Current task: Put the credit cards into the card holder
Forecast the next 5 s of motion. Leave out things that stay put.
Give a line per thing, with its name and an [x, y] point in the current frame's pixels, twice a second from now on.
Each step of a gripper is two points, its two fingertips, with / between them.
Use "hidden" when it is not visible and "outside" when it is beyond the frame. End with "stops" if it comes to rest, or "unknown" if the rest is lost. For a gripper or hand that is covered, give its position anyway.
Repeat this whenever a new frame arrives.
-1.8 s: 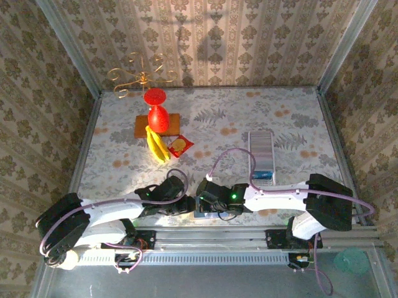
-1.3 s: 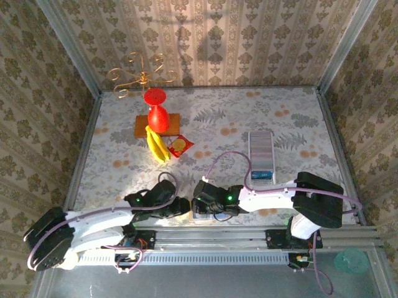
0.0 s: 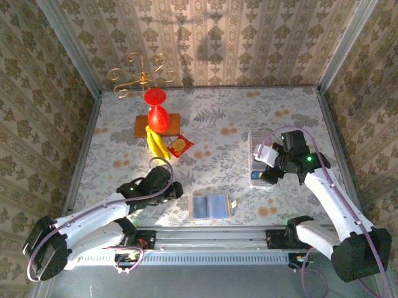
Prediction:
blue credit card: [262, 175] [262, 175] [262, 175] [262, 175] [262, 175] hidden hidden [249, 171] [233, 187] [221, 195] [216, 199]
robot's left gripper: [171, 190]/[180, 189] [172, 188]/[180, 186] [173, 188]/[181, 186] [174, 187]/[182, 186] [175, 187]/[183, 186] [176, 187]/[184, 185] [178, 189]/[185, 187] [181, 195]/[192, 193] [182, 200]/[193, 199] [184, 205]/[196, 205] [187, 208]/[197, 209]
robot's right gripper: [261, 174]/[268, 154] [260, 176]/[261, 154] [259, 174]/[259, 154] [261, 173]/[260, 160] [261, 172]/[260, 165] [261, 172]/[261, 170] [263, 175]/[263, 175] [256, 170]/[256, 170] [233, 178]/[233, 178] [223, 195]/[223, 195] [217, 197]/[217, 197]

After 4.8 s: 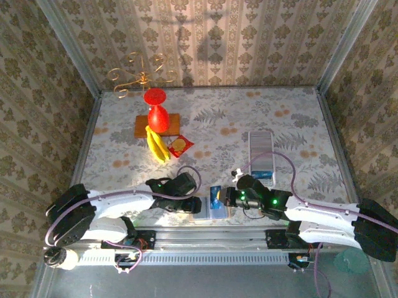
blue credit card: [216, 197] [215, 200] [214, 200] [212, 201] [211, 202] [209, 204] [208, 206] [206, 207] [205, 208] stops
robot's right gripper: [219, 195]/[219, 195] [218, 198]/[218, 198] [216, 198]/[216, 198] [215, 198]/[215, 198] [214, 200]/[214, 200] [212, 203]/[212, 203] [212, 205]/[212, 205] [209, 205]/[209, 205] [205, 206]/[210, 207] [203, 206]/[207, 207] [204, 204]/[214, 205]

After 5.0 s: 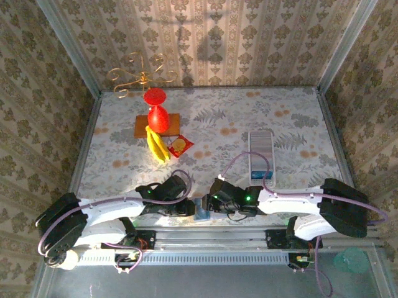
robot's left gripper: [189, 211]/[194, 211] [189, 211]/[194, 211] [188, 210]/[193, 210] [187, 211]/[193, 210] [188, 210]/[190, 210] [187, 211]/[188, 211] stops
robot's right gripper: [205, 204]/[215, 205] [212, 206]/[212, 206] [207, 207]/[207, 207] [203, 204]/[203, 204] [209, 207]/[209, 207] [206, 207]/[206, 207] [213, 206]/[217, 207] [213, 208]/[221, 209] [204, 206]/[213, 208] [196, 205]/[204, 206] [191, 207]/[199, 208]

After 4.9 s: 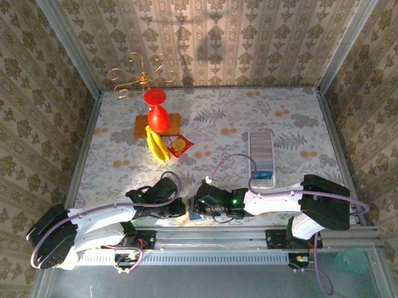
robot's left gripper: [184, 211]/[185, 211] [183, 211]/[184, 211] [183, 211]/[184, 211] [180, 209]/[183, 209] [173, 202]/[181, 200] [173, 200]/[182, 197] [173, 198]/[182, 195] [175, 197]/[182, 195] [176, 197]/[183, 195] stops
robot's right gripper: [192, 206]/[200, 207] [187, 207]/[195, 208] [192, 200]/[199, 201] [216, 185]/[224, 179] [259, 177]/[269, 158] [265, 176]/[267, 155] [260, 176]/[260, 157] [260, 172]/[260, 161] [261, 172]/[261, 165] [261, 175]/[260, 164] [261, 171]/[260, 168]

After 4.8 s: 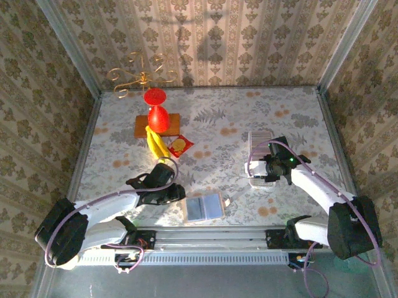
blue credit card: [262, 175] hidden hidden hidden [238, 178] [224, 202] [216, 200] [215, 204] [214, 202] [214, 202] [210, 201]
robot's left gripper: [178, 196]/[184, 194] [178, 197]/[184, 195] [178, 197]/[186, 195] [179, 199]/[191, 197] [180, 202]/[193, 201] [177, 210]/[189, 209] [178, 211]/[190, 210] [180, 209]/[191, 209] [183, 207]/[194, 206] stops
robot's right gripper: [261, 172]/[261, 166] [261, 171]/[261, 169] [263, 172]/[263, 172] [259, 173]/[259, 173] [242, 171]/[242, 171] [226, 203]/[226, 203] [219, 199]/[219, 199] [218, 202]/[218, 202] [218, 201]/[218, 201] [217, 202]/[217, 202] [213, 200]/[213, 200]

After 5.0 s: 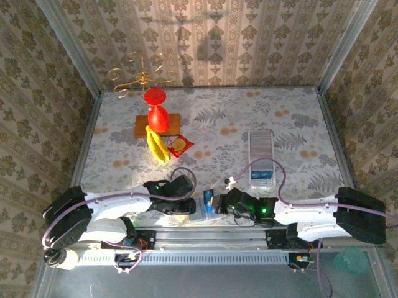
blue credit card: [210, 201] [207, 201] [206, 201] [205, 202] [207, 206] [205, 208] [204, 209] [204, 209] [204, 210] [200, 210] [197, 211]
robot's right gripper: [213, 200]/[213, 200] [211, 199]/[211, 199] [210, 200]/[210, 200] [208, 200]/[208, 200] [212, 206]/[212, 206] [209, 206]/[209, 206] [208, 208]/[208, 208] [209, 209]/[209, 209] [209, 210]/[209, 210] [205, 209]/[205, 209] [200, 211]/[202, 212]

